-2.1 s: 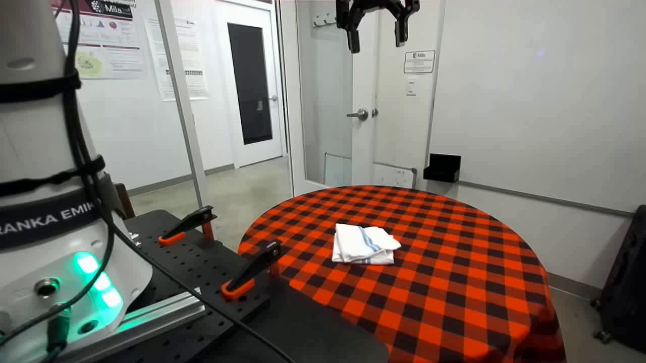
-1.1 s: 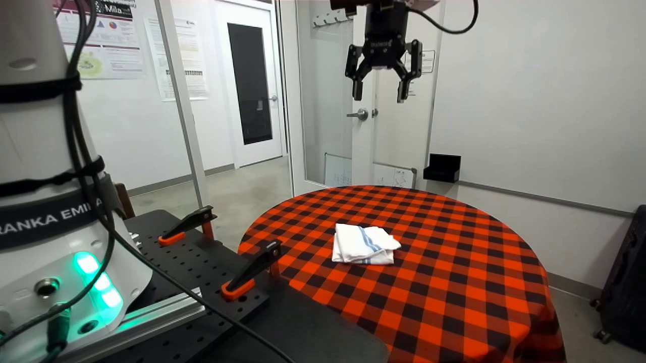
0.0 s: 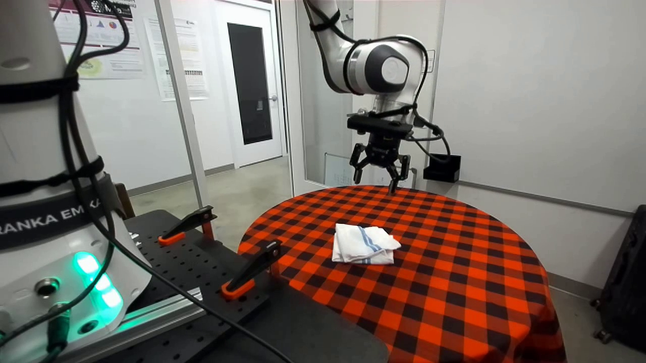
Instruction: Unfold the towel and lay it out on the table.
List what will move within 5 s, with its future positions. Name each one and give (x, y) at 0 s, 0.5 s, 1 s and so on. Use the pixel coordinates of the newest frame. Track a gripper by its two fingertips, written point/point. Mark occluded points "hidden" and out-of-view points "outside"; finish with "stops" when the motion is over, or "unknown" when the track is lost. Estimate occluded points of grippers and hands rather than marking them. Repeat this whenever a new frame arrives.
white towel with blue stripes: (364, 245) (364, 245) (364, 245) (364, 245) (365, 245) (365, 245) (367, 244) (376, 234) (384, 224) (397, 212) (424, 186)
gripper: (390, 195)/(359, 186) (400, 218)/(370, 210) (414, 223)/(385, 215) (407, 235)/(378, 224) (405, 243)/(378, 231) (400, 258)/(376, 247) (402, 246)/(393, 243) (408, 230)/(405, 229) (425, 182)/(423, 181) (446, 129)/(443, 129) (461, 96)/(459, 97)

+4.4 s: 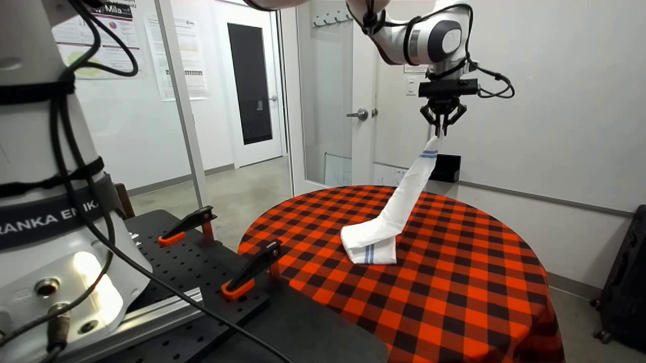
white towel with blue stripes: (392, 217) (419, 191) (446, 166) (453, 156) (440, 159) (417, 159) (393, 165) (372, 171) (359, 178) (347, 187) (332, 200)
gripper: (442, 138)/(439, 138) (458, 103)/(456, 103) (474, 67)/(472, 68) (481, 54)/(478, 55) (453, 58)/(450, 59) (417, 56)/(414, 56) (378, 60)/(376, 61) (346, 67)/(344, 67) (326, 77)/(324, 77) (302, 88)/(300, 88) (278, 94)/(276, 94)

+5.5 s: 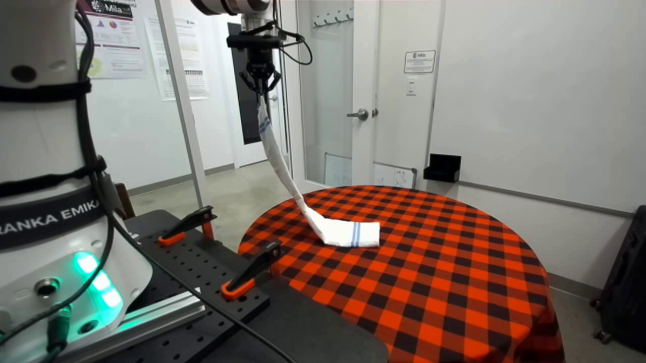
white towel with blue stripes: (314, 215) (308, 214) (306, 215) (310, 227) stops
gripper: (265, 106)/(262, 106) (264, 110)/(262, 110) (263, 113)/(261, 113) (262, 120)/(247, 120) (268, 117)/(239, 116) (280, 116)/(251, 116) (331, 124)/(302, 126) (371, 151)/(340, 152) (385, 181)/(354, 176) (387, 201)/(357, 193) (391, 218)/(364, 211)

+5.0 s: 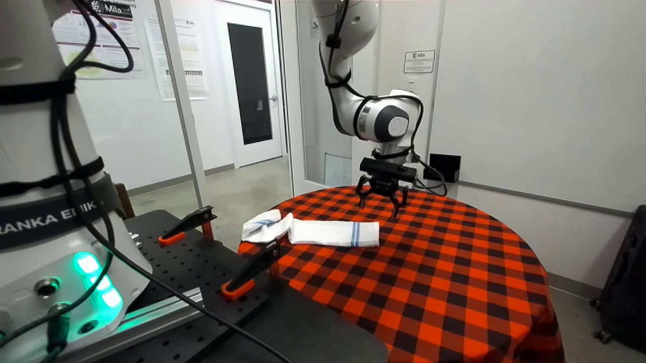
white towel with blue stripes: (311, 231) (311, 231) (311, 231) (311, 231) (311, 231) (313, 231) (324, 231) (349, 234) (374, 238) (394, 241) (407, 244)
gripper: (391, 218)/(364, 211) (395, 226)/(368, 218) (395, 236)/(368, 228) (391, 247)/(364, 238) (382, 250)/(367, 244) (376, 245)/(375, 245) (402, 233)/(401, 233) (430, 238)/(428, 238) (469, 234)/(467, 234) (489, 231)/(488, 231) (499, 231)/(497, 231)

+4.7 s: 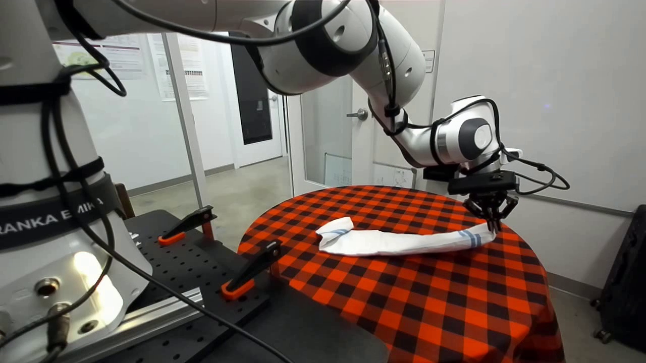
gripper: (496, 231)/(494, 231) (500, 230)/(495, 230) (502, 229)/(477, 227) (490, 228)/(458, 221) (469, 228)/(438, 220) (425, 206)/(398, 199) (411, 208)/(383, 202) (389, 204)/(361, 199) (360, 208)/(331, 201) (353, 202)/(324, 197) (338, 204)/(309, 203)

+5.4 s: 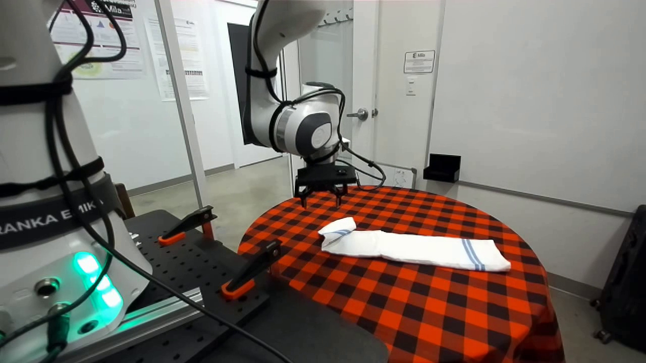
white towel with blue stripes: (414, 248) (414, 248) (414, 248) (414, 248) (414, 248) (414, 248) (414, 248) (415, 248) (412, 247) (403, 246) (395, 245)
gripper: (335, 206)/(306, 208) (334, 208)/(307, 215) (328, 213)/(302, 221) (335, 217)/(310, 227) (338, 221)/(315, 232) (337, 228)/(320, 237) (332, 234)/(329, 236) (332, 233)/(332, 234) (320, 219)/(320, 219) (305, 216)/(305, 216) (295, 216)/(294, 216)

